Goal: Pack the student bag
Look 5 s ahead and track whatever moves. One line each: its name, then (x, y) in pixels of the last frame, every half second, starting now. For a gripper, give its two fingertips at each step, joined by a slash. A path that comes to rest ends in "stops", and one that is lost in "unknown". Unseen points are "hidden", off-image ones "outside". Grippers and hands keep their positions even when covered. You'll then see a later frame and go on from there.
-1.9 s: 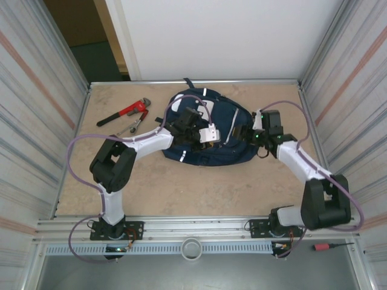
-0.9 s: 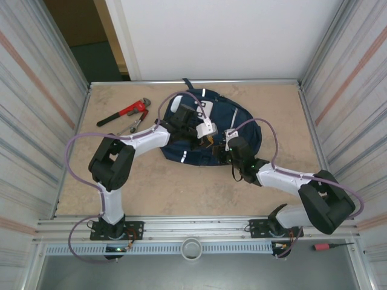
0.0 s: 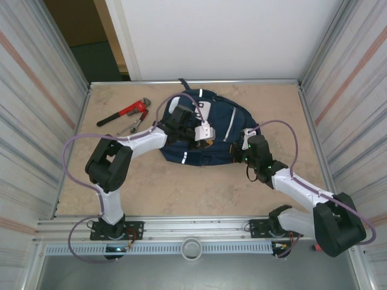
navy blue backpack: (209, 129) (207, 130) (204, 132) (203, 132) stops
robot's left gripper: (212, 142)/(212, 142) (206, 141)/(205, 149) (214, 146)/(213, 154) (210, 146)/(210, 147) (201, 142)/(200, 150) (213, 149)/(211, 159) (212, 151)/(212, 152) (212, 150)/(212, 151) (208, 148)/(207, 149) (204, 144)/(204, 158) (207, 151)/(207, 152)
robot's right gripper: (234, 146)/(234, 146) (228, 153)/(228, 153) (220, 155)/(220, 155) (230, 152)/(230, 152) (226, 153)/(226, 153) (223, 154)/(223, 154) (222, 155)/(224, 155) (219, 154)/(222, 154) (226, 149)/(226, 149) (218, 153)/(219, 153) (217, 154)/(217, 154)

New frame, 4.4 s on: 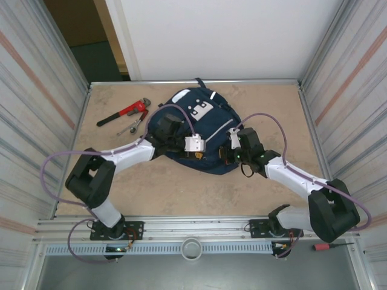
navy blue backpack: (199, 130) (200, 132) (201, 133) (199, 136) (198, 137) (197, 138) stops
robot's left gripper: (203, 143)/(202, 155) (207, 150)/(207, 156) (200, 146)/(200, 148) (202, 143)/(203, 157) (197, 146)/(198, 148) (194, 141)/(195, 154) (203, 148)/(203, 148) (200, 149)/(200, 150) (207, 152)/(206, 161) (160, 115)/(175, 126) (108, 132)/(128, 131)
robot's right gripper: (221, 152)/(221, 152) (215, 154)/(215, 154) (228, 146)/(228, 146) (216, 151)/(216, 151) (220, 149)/(220, 149) (218, 149)/(218, 149) (216, 149)/(216, 149) (219, 141)/(222, 141) (233, 134)/(244, 138) (232, 128)/(252, 132) (265, 128)/(287, 134)

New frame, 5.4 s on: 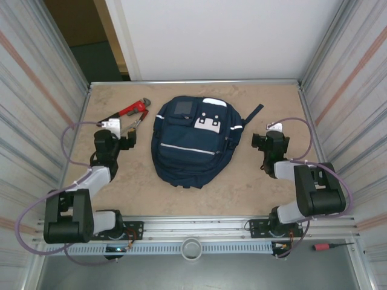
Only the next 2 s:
robot's left gripper: (110, 130)/(131, 131) (112, 138)/(133, 139) (118, 137)/(137, 138) (122, 136)/(142, 138) (122, 136)/(142, 138)

